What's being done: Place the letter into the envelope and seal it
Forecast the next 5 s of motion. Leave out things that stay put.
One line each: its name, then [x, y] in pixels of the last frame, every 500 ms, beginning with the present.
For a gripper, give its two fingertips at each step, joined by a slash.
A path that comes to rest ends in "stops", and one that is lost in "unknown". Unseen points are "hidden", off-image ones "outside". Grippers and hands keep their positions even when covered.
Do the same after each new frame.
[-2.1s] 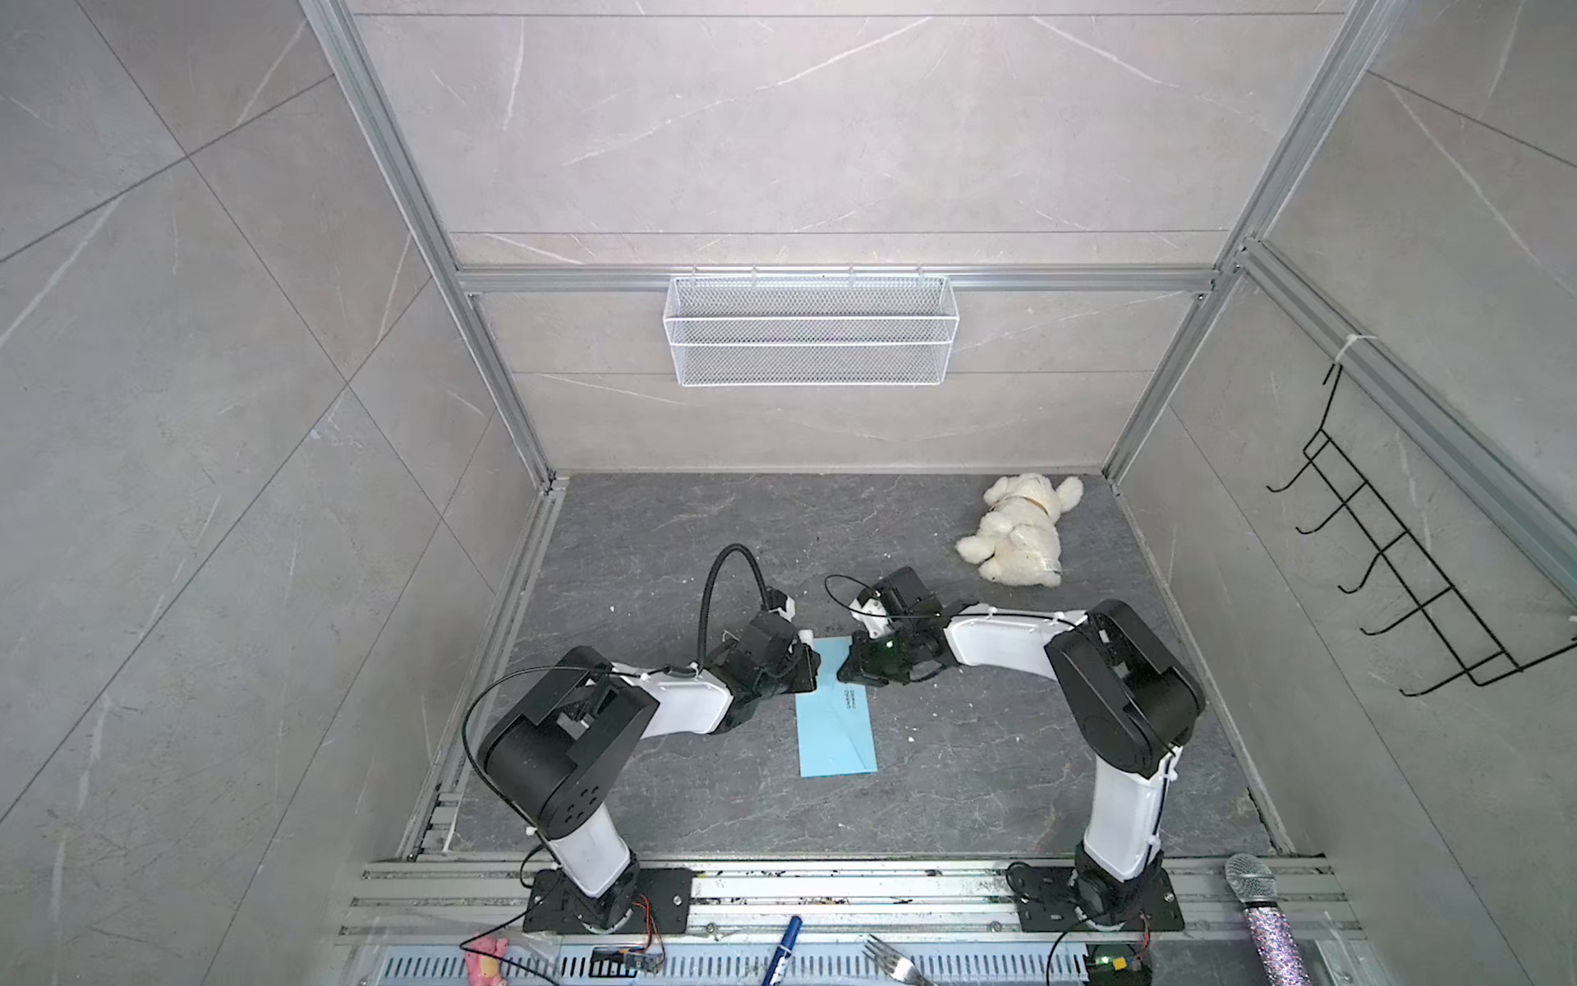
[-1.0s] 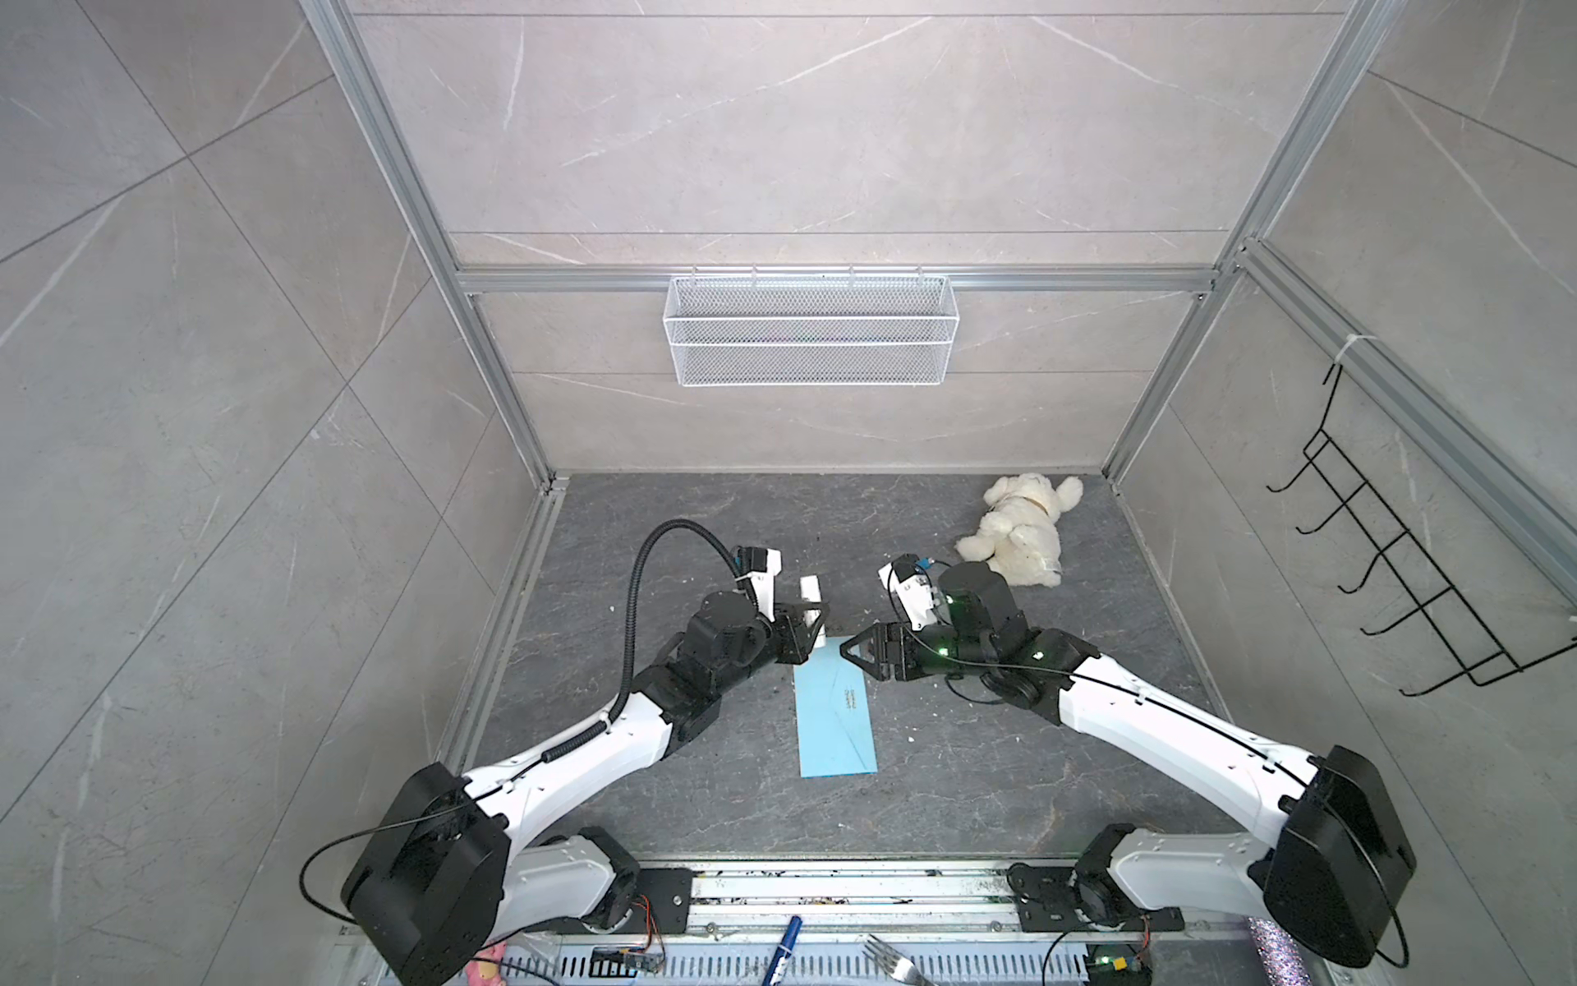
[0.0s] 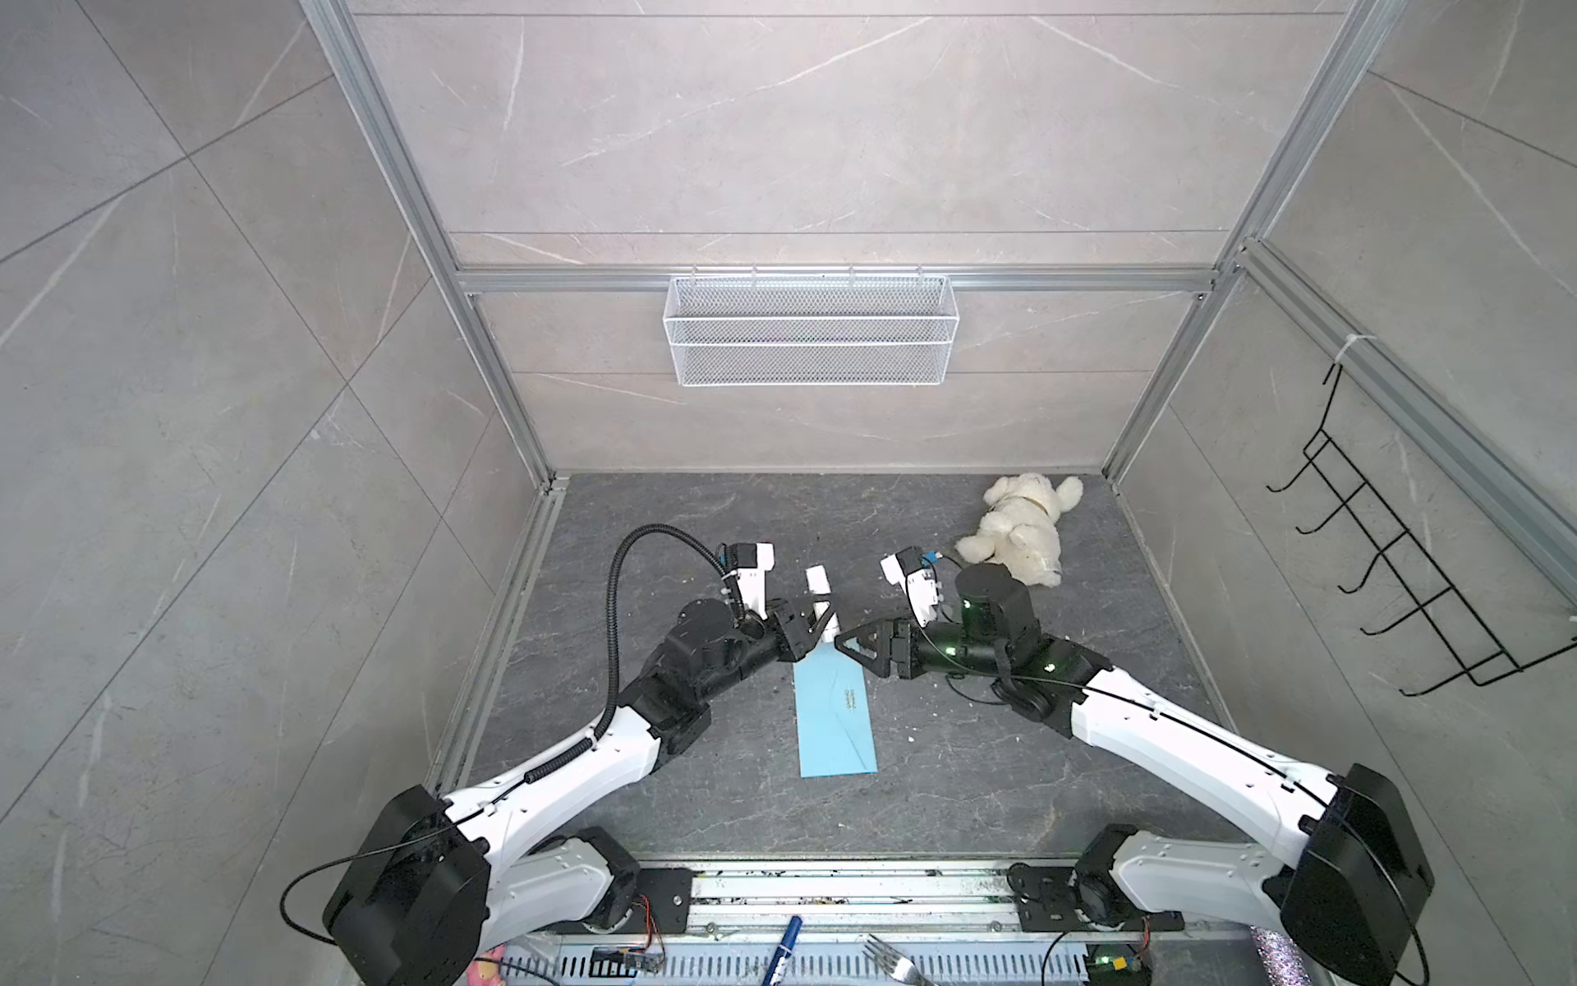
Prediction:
left gripper: [830, 597]/[833, 609] [833, 597]/[835, 606] [833, 597]/[835, 606] [832, 596]/[835, 606] [830, 594]/[833, 605] [830, 595]/[833, 608] [830, 599]/[833, 611] [830, 598]/[833, 610] [817, 596]/[822, 614] [786, 594]/[796, 625] [800, 596]/[815, 616]

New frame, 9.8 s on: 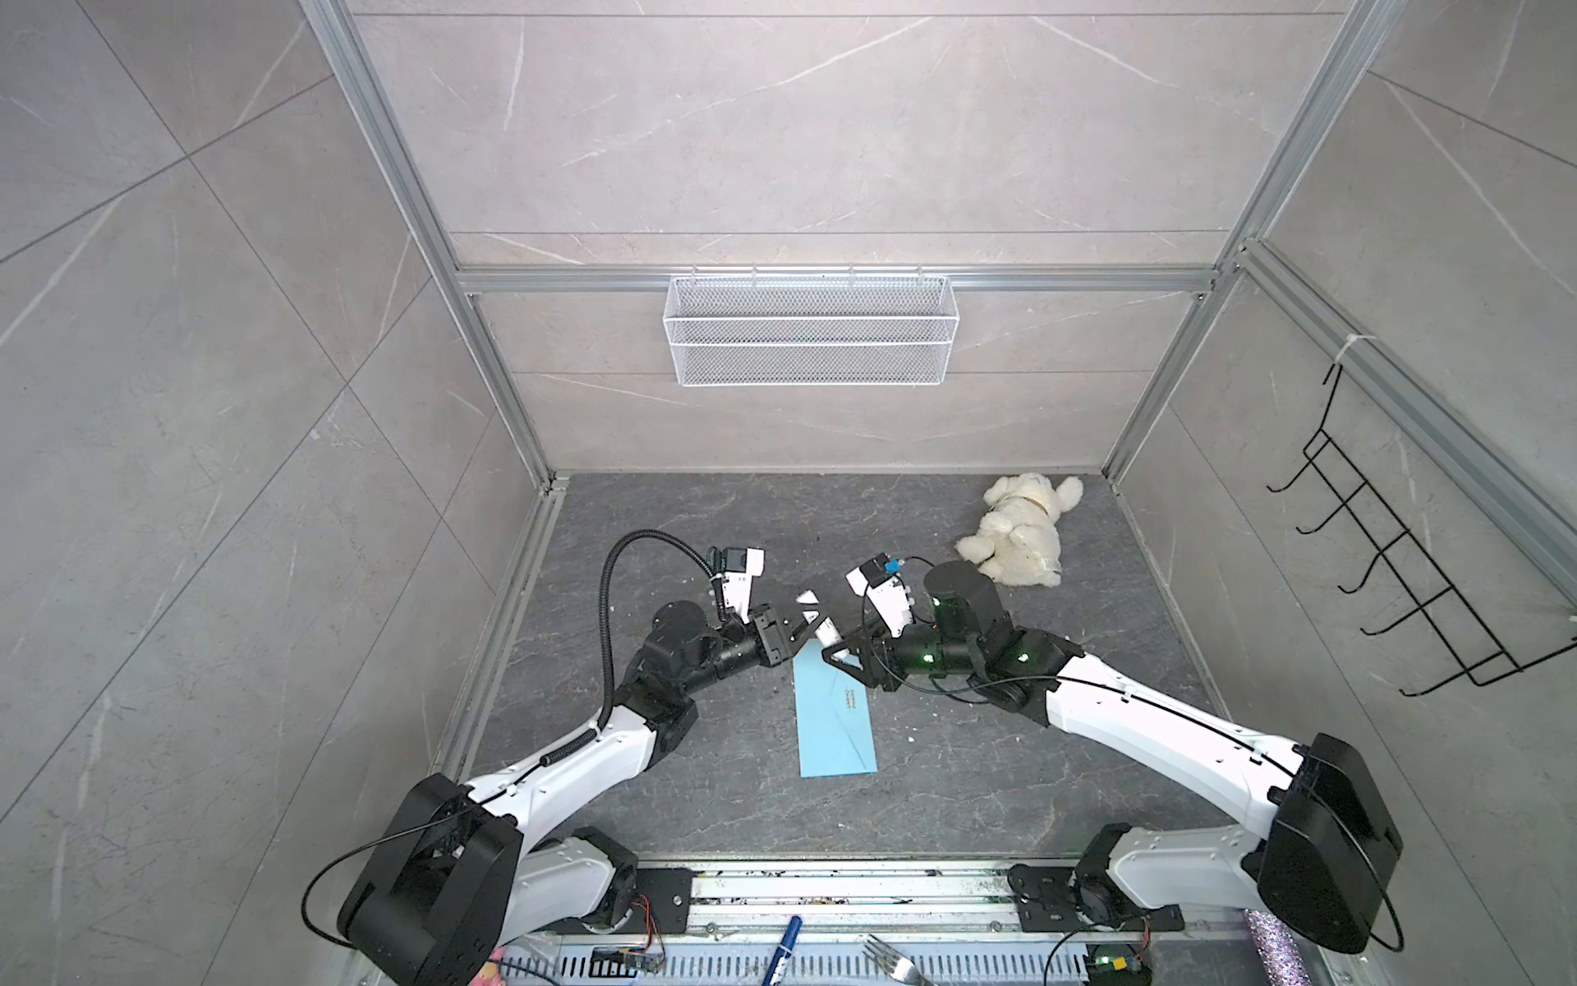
white glue stick: [821, 624] [819, 620] [817, 617] [816, 614] [834, 601] [851, 589] [838, 595] [816, 606] stops
right gripper: [821, 656]/[843, 641] [819, 650]/[840, 637] [817, 644]/[838, 633] [816, 638]/[835, 629] [832, 629]/[852, 621] [849, 621]/[869, 613] [834, 629]/[855, 619] [811, 641]/[833, 629] [811, 641]/[833, 629] [807, 635]/[827, 622] [808, 630]/[827, 615]

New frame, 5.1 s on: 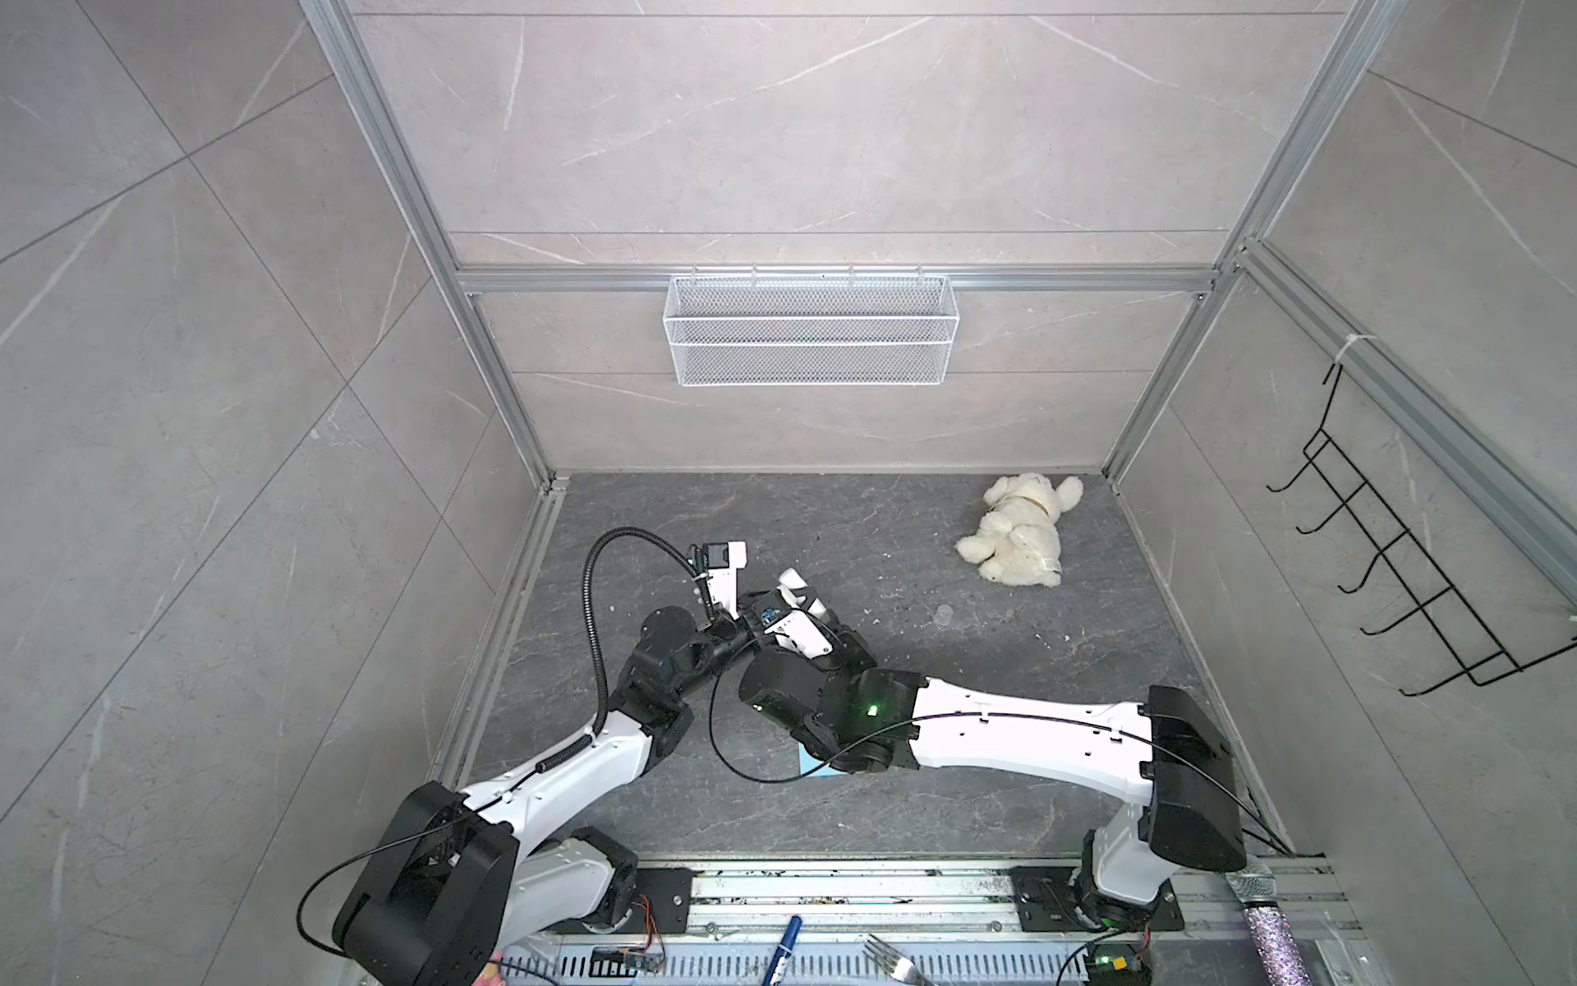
left gripper: [801, 589]/[813, 604] [811, 594]/[821, 609] [816, 597]/[825, 606] [823, 592]/[833, 601] [830, 587]/[840, 597] stops

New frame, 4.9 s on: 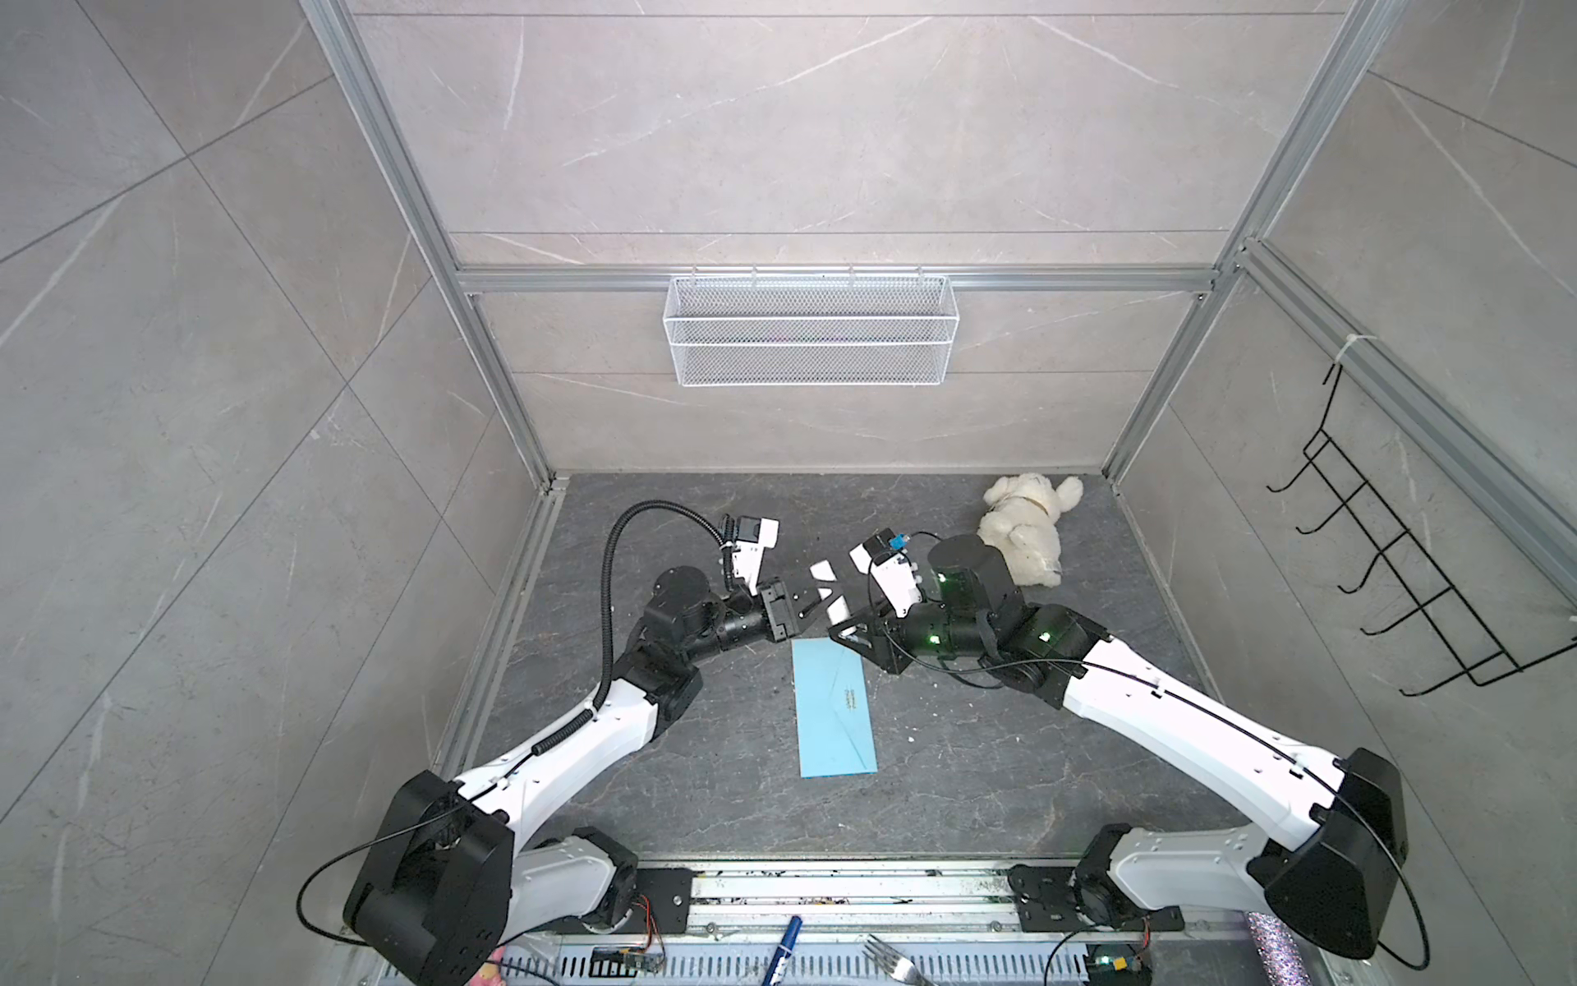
right gripper: [828, 634]/[853, 616] [828, 624]/[850, 611] [825, 616]/[845, 604] [825, 616]/[845, 604] [851, 609]/[862, 600] [849, 623]/[861, 614] [833, 641]/[856, 627] [826, 643]/[857, 624] [826, 637]/[857, 619] stops

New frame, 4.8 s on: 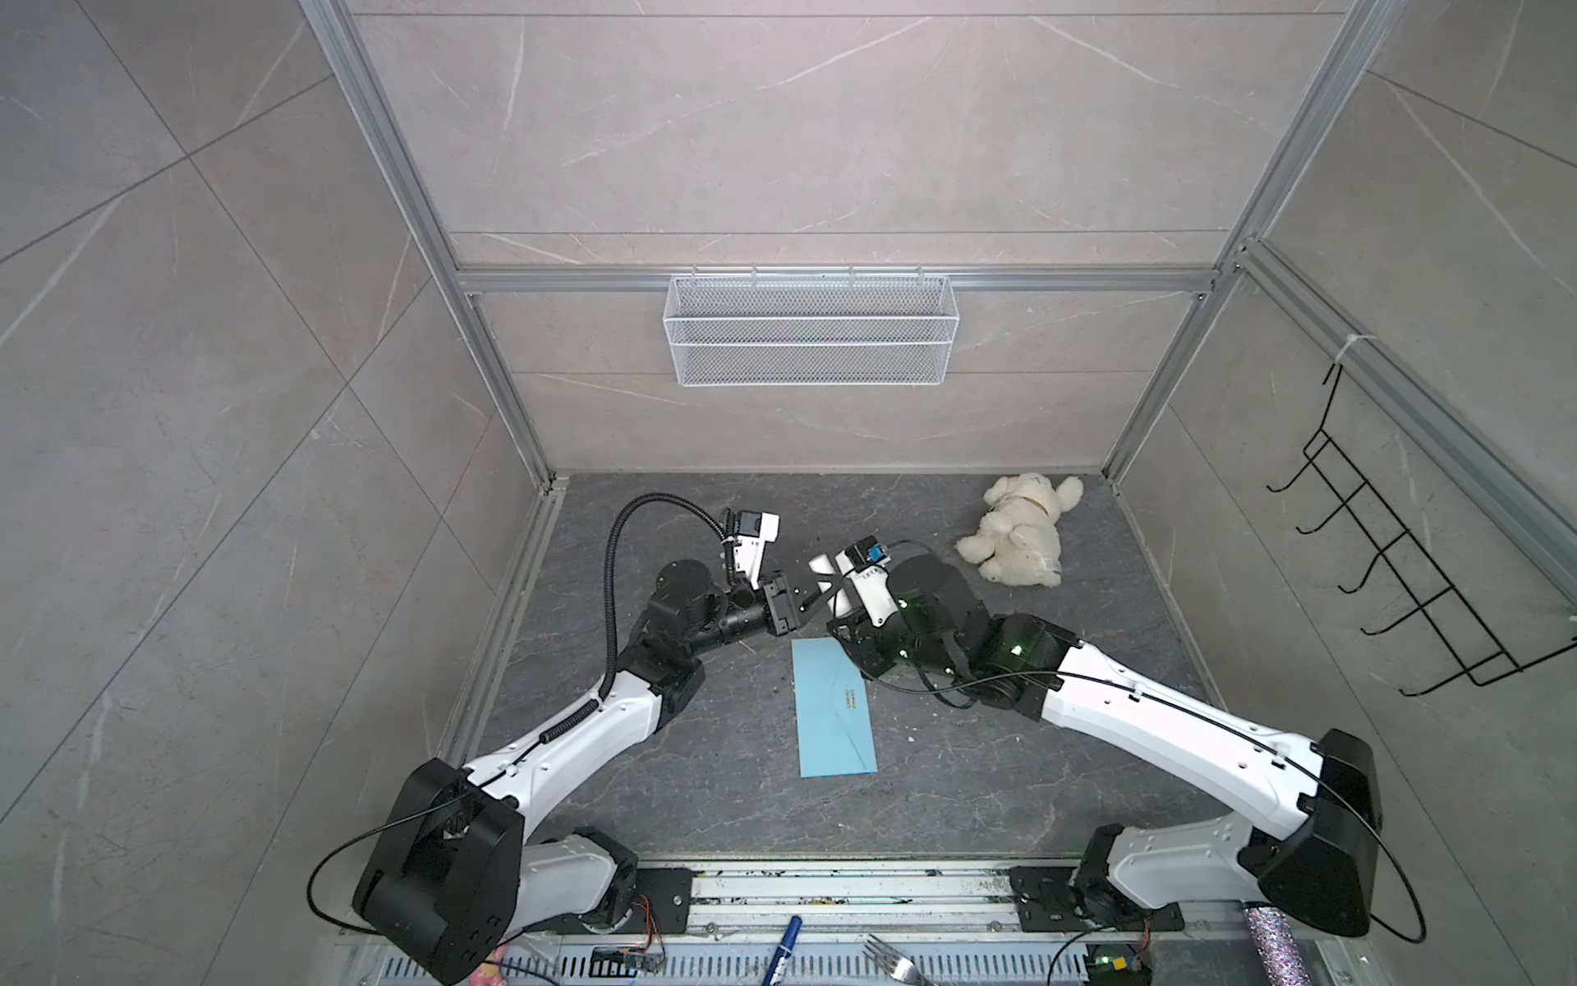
white glue stick: [833, 592] [828, 591] [824, 589] [821, 601] [813, 612] [815, 634] [822, 603] [832, 596] stops
left gripper: [835, 574]/[843, 584] [831, 574]/[839, 585] [827, 574]/[836, 586] [824, 587]/[832, 600] [819, 601]/[825, 614] [820, 626]/[829, 640] [828, 592]/[836, 602] [837, 582]/[844, 592] stops

